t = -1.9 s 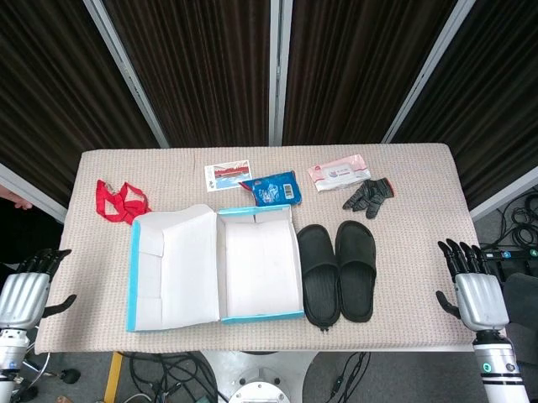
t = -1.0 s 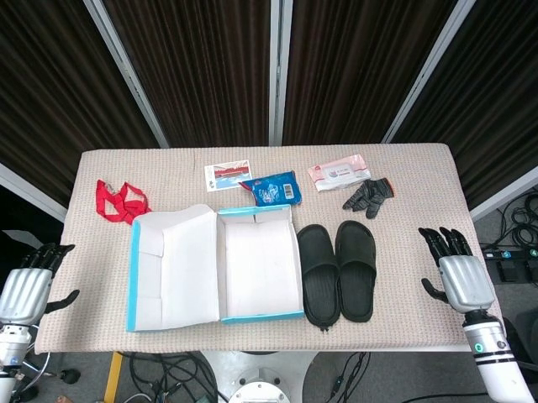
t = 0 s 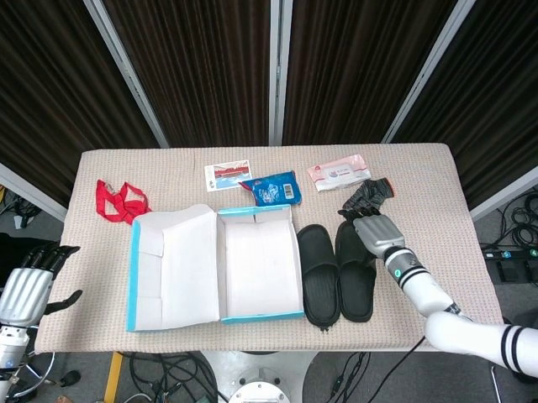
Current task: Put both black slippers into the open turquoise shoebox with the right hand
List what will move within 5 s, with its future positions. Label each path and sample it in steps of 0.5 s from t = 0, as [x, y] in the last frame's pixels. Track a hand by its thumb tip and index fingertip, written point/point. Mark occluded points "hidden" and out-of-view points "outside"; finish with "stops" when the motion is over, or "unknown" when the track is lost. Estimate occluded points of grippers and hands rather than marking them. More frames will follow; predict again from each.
black slipper: [319, 275] [319, 275] [319, 275] [319, 275] [319, 275] [319, 276] [319, 273] [323, 257] [319, 238] [290, 239] [253, 247]
left robot hand: [82, 290]/[80, 248] [74, 292]/[71, 249] [71, 293]/[67, 251] [72, 295]/[67, 252] [72, 296]/[67, 253] [72, 297]/[67, 254] [73, 297]/[68, 255] [74, 298]/[69, 256] [76, 298]/[71, 255] [75, 296]/[70, 254] [71, 295]/[66, 252]
right robot hand: [361, 263]/[338, 212] [345, 266]/[319, 220] [335, 267]/[308, 223] [333, 267]/[306, 226] [332, 267]/[308, 228] [331, 267]/[312, 230] [331, 263]/[316, 228] [336, 250]/[320, 210] [338, 237]/[319, 189] [309, 240]/[292, 189] [272, 246]/[257, 199]

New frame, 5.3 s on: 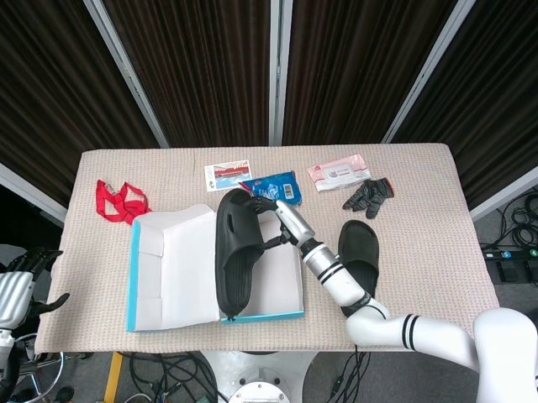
black slipper: [238, 251] [231, 255] [225, 259] [222, 260] [226, 260] [231, 260] [235, 262] stops
right robot hand: [258, 248]/[243, 203] [251, 248]/[235, 209] [244, 252]/[228, 215] [241, 253]/[225, 217] [246, 253]/[229, 218] [250, 255]/[232, 221] [253, 256]/[235, 224] [255, 255]/[236, 223] [257, 257]/[235, 212] [256, 251]/[237, 198] [310, 249]/[291, 193]

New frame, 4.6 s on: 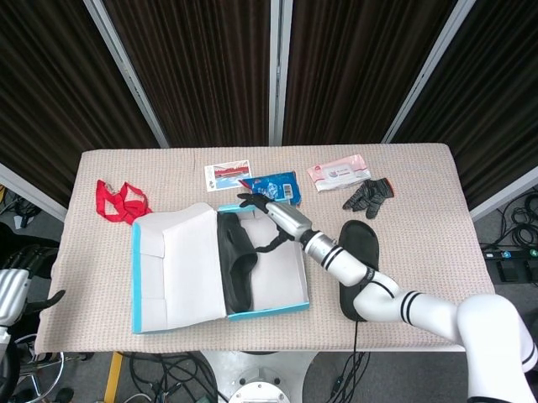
black slipper: [358, 269] [358, 269] [358, 269] [358, 269] [358, 269] [358, 269] [358, 271] [360, 271] [361, 269] [355, 251] [328, 229]
left robot hand: [65, 290]/[59, 249] [70, 292]/[65, 252] [72, 293]/[68, 253] [72, 295]/[68, 254] [72, 296]/[68, 255] [70, 297]/[66, 256] [70, 297]/[65, 256] [71, 297]/[66, 256] [72, 297]/[67, 257] stops
right robot hand: [256, 249]/[238, 196] [324, 249]/[304, 193] [374, 260]/[356, 205] [381, 265]/[365, 214] [374, 265]/[356, 217] [371, 266]/[352, 222] [367, 265]/[351, 227] [367, 264]/[353, 228] [367, 261]/[353, 225] [367, 246]/[348, 205] [348, 232]/[330, 180]

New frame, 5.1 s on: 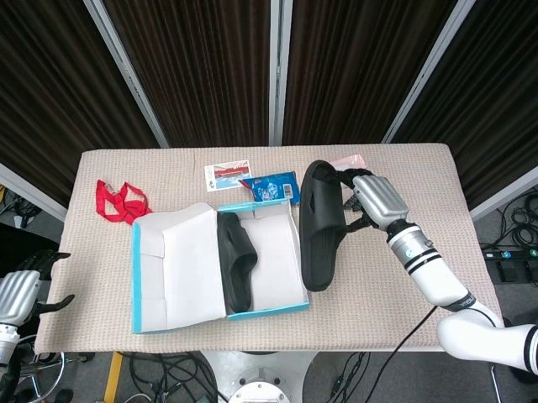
black slipper: [321, 224] [292, 241] [275, 248] [268, 252] [266, 254] [270, 256] [270, 259] stops
left robot hand: [74, 296]/[71, 254] [72, 294]/[67, 253] stops
right robot hand: [343, 230]/[325, 175] [312, 241]/[296, 193] [293, 245]/[277, 202] [285, 247]/[269, 207] [283, 247]/[267, 209] [286, 250]/[271, 214] [287, 254]/[270, 218] [288, 252]/[271, 212] [290, 254]/[267, 205] [273, 250]/[254, 192] [274, 254]/[240, 201]

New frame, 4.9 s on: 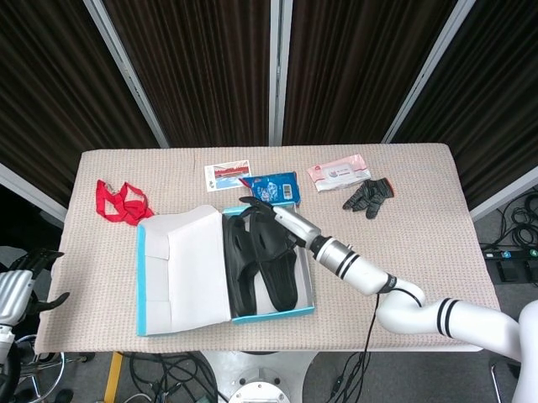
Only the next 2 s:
left robot hand: [69, 293]/[64, 254] [66, 293]/[61, 253] [68, 292]/[62, 252] [69, 290]/[64, 250] [71, 283]/[66, 243]
right robot hand: [273, 254]/[240, 199] [277, 258]/[243, 209] [277, 254]/[251, 199] [298, 248]/[281, 187] [382, 233]/[372, 175]

